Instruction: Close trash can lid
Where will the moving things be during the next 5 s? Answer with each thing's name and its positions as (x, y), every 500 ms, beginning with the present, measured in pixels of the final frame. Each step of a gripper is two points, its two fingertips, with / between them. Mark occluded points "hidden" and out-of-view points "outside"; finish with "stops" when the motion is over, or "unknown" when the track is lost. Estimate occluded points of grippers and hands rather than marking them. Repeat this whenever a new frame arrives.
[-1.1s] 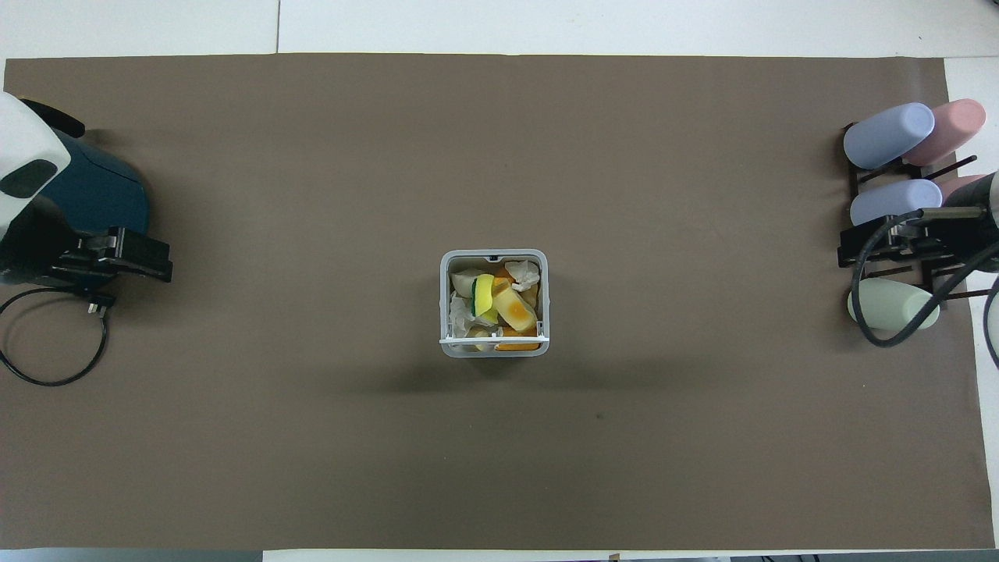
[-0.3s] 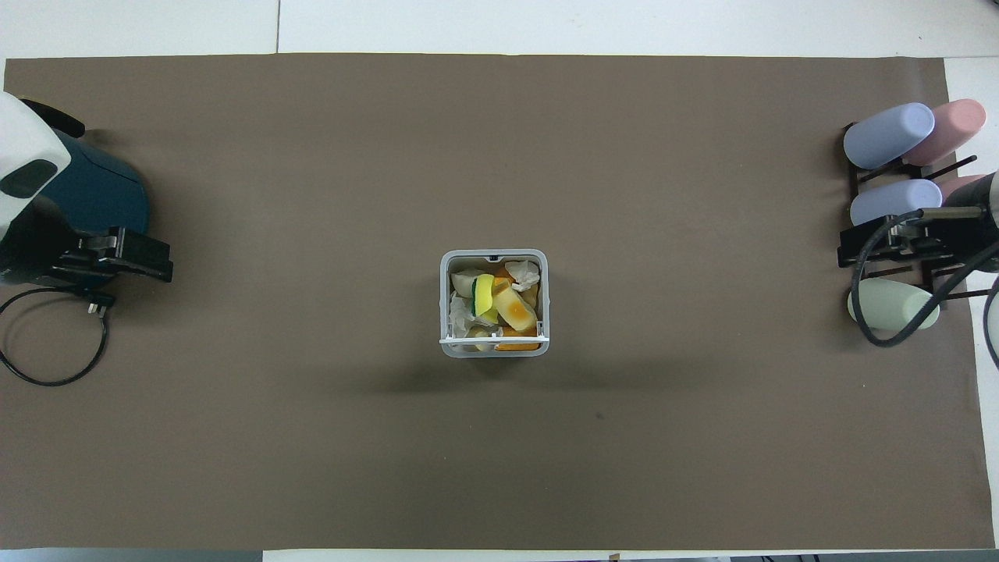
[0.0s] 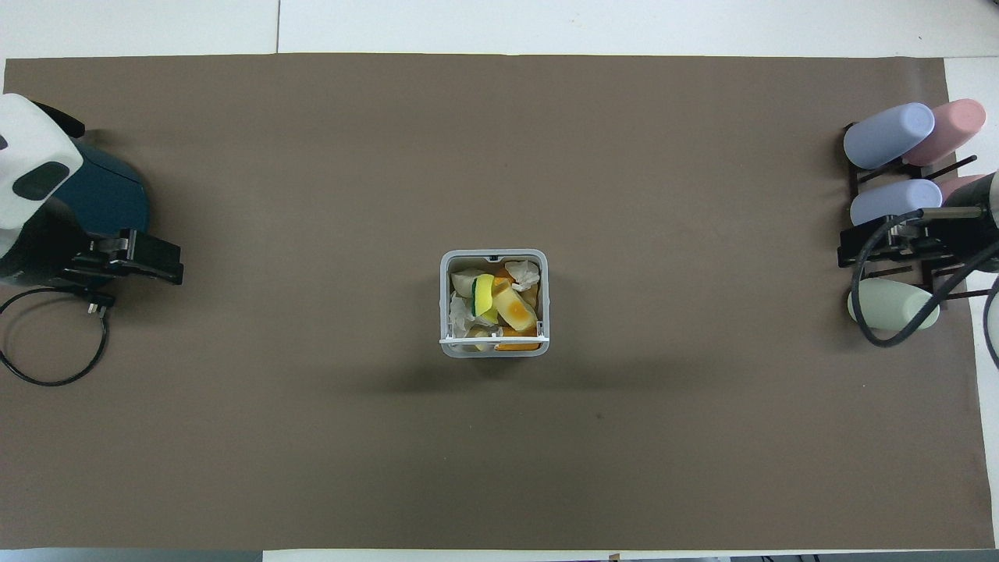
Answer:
white trash can lid: (495, 340) (495, 340) (495, 340) (495, 339) (495, 326) (495, 304) stops
robot's left gripper: (206, 280)/(134, 284) (380, 369)/(379, 369) (472, 376)/(472, 376) (479, 351)/(478, 351) (477, 310)/(476, 310) (475, 279)/(475, 280) (477, 274)/(477, 274) (481, 268)/(480, 269) (483, 267)/(483, 267) (461, 264)/(460, 264) (273, 233)/(254, 238)

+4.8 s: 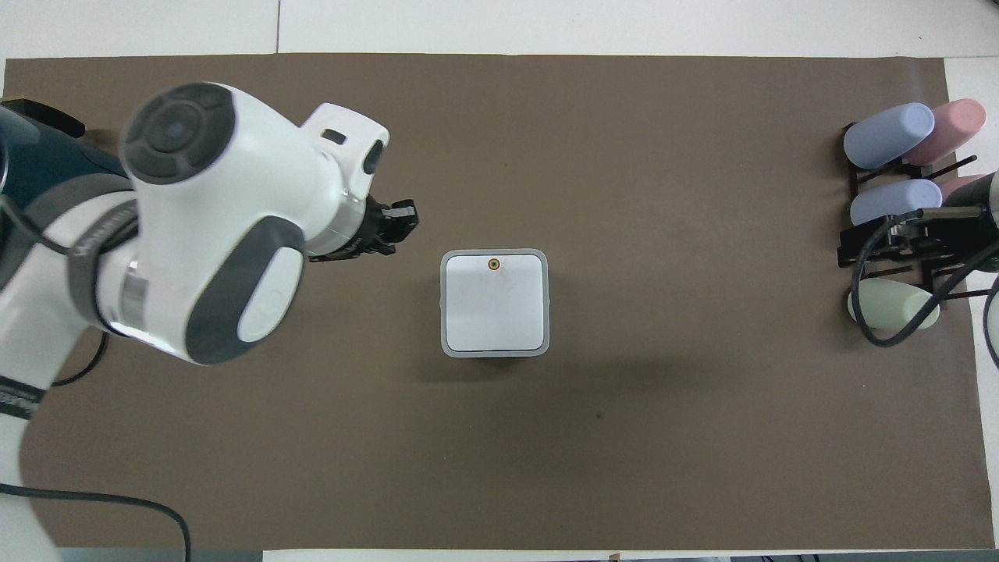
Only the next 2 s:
robot's left gripper: (387, 241)/(385, 242) (171, 243)/(117, 251) (104, 274)/(15, 275) (145, 273)/(57, 268) (153, 276)/(66, 271)

